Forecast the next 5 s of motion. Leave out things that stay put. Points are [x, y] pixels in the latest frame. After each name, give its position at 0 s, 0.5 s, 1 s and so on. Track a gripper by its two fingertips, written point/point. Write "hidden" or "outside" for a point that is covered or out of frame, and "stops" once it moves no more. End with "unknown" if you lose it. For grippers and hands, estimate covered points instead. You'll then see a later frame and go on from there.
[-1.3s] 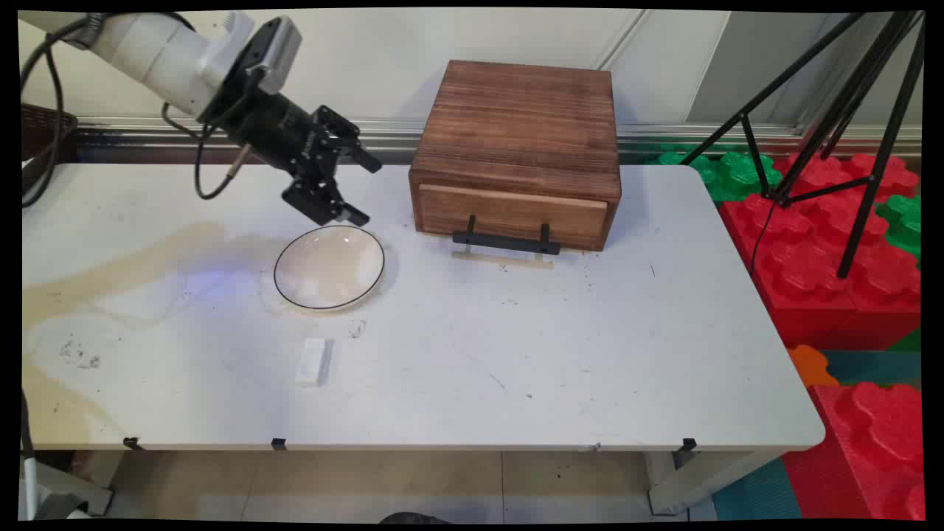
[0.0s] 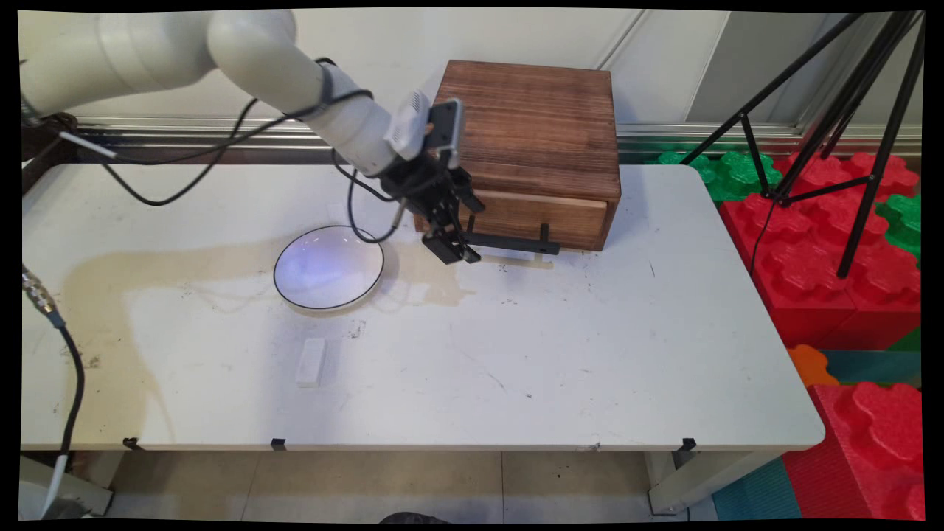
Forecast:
wooden drawer with black handle: [516, 158] [516, 158] [516, 158] [516, 161] [515, 170] [514, 185] [512, 204] [511, 224] [509, 240] [508, 254] [506, 264]
black robot gripper: [484, 208]/[479, 258] [496, 225]/[491, 275] [502, 235]/[494, 283] [506, 243]/[497, 291] [505, 254]/[494, 304] [502, 273]/[488, 324] [498, 297]/[482, 351] [494, 322]/[476, 379] [492, 343]/[472, 404] [490, 360]/[469, 425] [490, 373]/[473, 440]

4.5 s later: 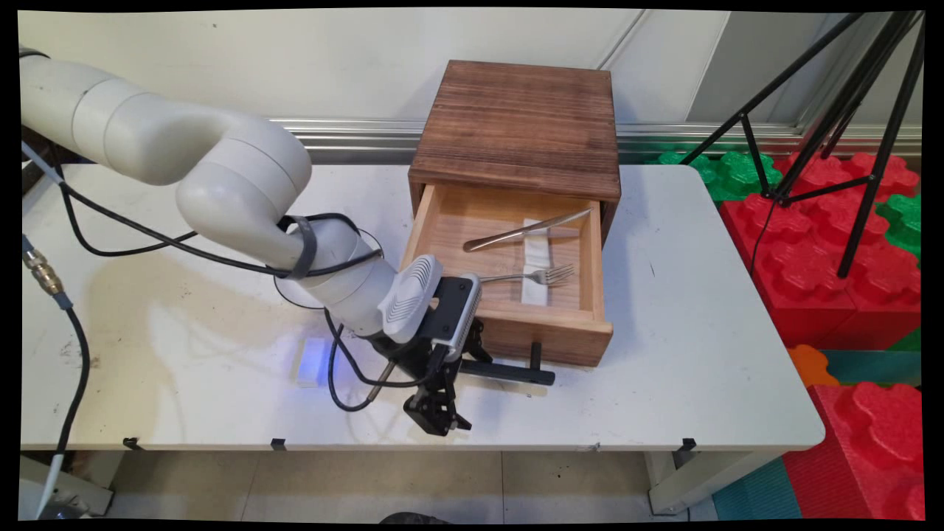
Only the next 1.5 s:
wooden drawer with black handle: [507, 255] [506, 265] [506, 273] [505, 280]
black robot gripper: [490, 361]/[469, 426] [490, 374]/[473, 441] [489, 383]/[474, 452] [486, 392]/[472, 462]

